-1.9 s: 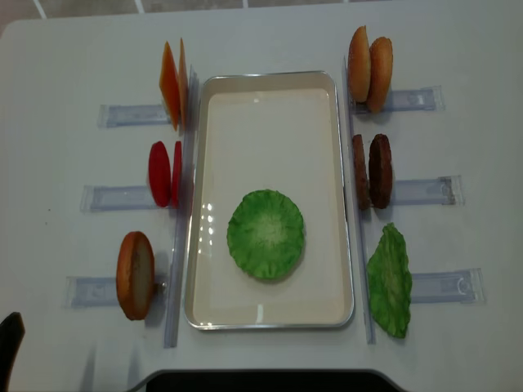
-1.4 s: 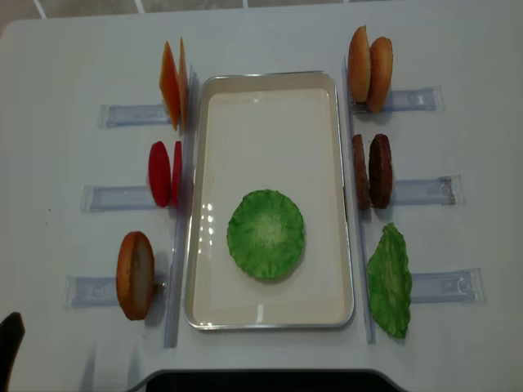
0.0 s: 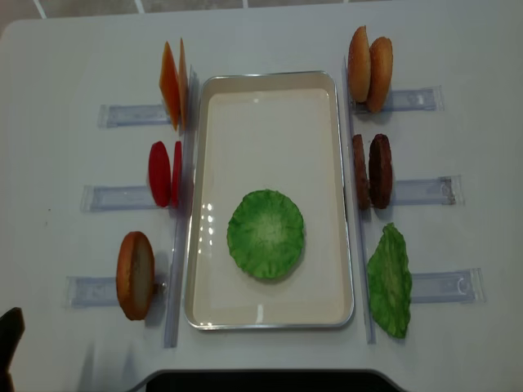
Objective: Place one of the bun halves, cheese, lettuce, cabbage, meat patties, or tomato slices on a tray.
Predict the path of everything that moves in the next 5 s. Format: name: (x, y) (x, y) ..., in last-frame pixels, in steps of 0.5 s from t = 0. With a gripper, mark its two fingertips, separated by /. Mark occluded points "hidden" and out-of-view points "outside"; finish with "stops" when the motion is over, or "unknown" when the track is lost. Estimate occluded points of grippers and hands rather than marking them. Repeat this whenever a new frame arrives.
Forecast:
black gripper: (18, 309)/(0, 314) (31, 260)/(2, 295) (67, 185)/(21, 189) (88, 148)/(47, 152) (106, 142)/(65, 145) (165, 150)/(125, 148) (180, 159)/(141, 156) (195, 168)/(156, 163) (197, 172)/(164, 167) (192, 173)/(168, 169) (187, 174)/(172, 171)

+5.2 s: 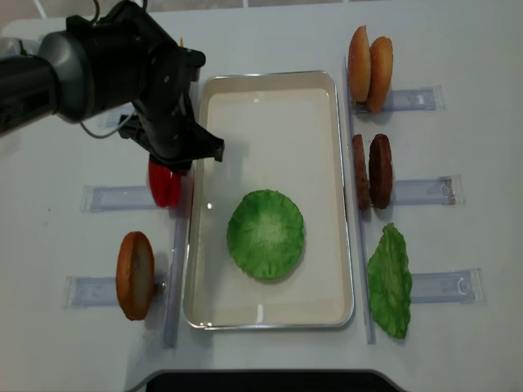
red tomato slice: (176, 175) (176, 179) (177, 182) (183, 180) (189, 179) (200, 183) (211, 188) (230, 197) (251, 207) (273, 218) (280, 225)
black gripper: (185, 174)/(174, 171) (184, 176)/(174, 174) (184, 177)/(175, 175) (188, 174)/(180, 172) (192, 171)/(185, 170) (204, 176)/(197, 176) (215, 180)/(209, 182) (232, 187)/(227, 192) (249, 195)/(246, 203) (267, 202)/(264, 213) (274, 208)/(272, 220)

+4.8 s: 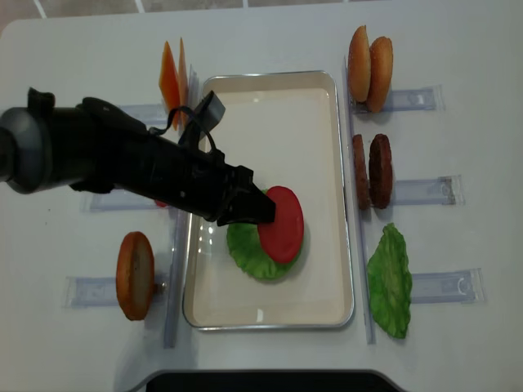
red tomato slice: (280, 225) (280, 225) (266, 217) (261, 212) (269, 212) (269, 221) (266, 222) (264, 221) (263, 220) (261, 221) (257, 223)
black gripper: (275, 207)/(272, 220) (274, 209)/(272, 221) (260, 201)/(258, 213) (255, 196)/(252, 207) (261, 196)/(259, 208) (262, 203)/(259, 216) (260, 205)/(257, 217) (260, 203)/(257, 215) (260, 203)/(257, 215) (260, 205)/(251, 218) (258, 211)/(238, 224)

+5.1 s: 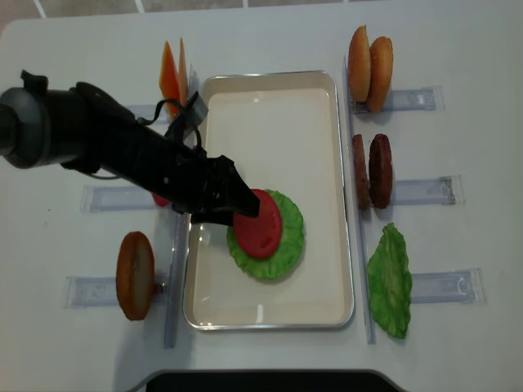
red tomato slice: (257, 224) (254, 230) stops
black gripper: (257, 212)/(235, 225) (246, 222)/(223, 234) (237, 207)/(213, 216) (204, 159)/(176, 160) (143, 128)/(112, 122) (101, 124)/(68, 121) (73, 156)/(40, 153) (50, 215)/(25, 215) (28, 274)/(10, 277) (11, 313)/(0, 318) (11, 314)/(0, 318)

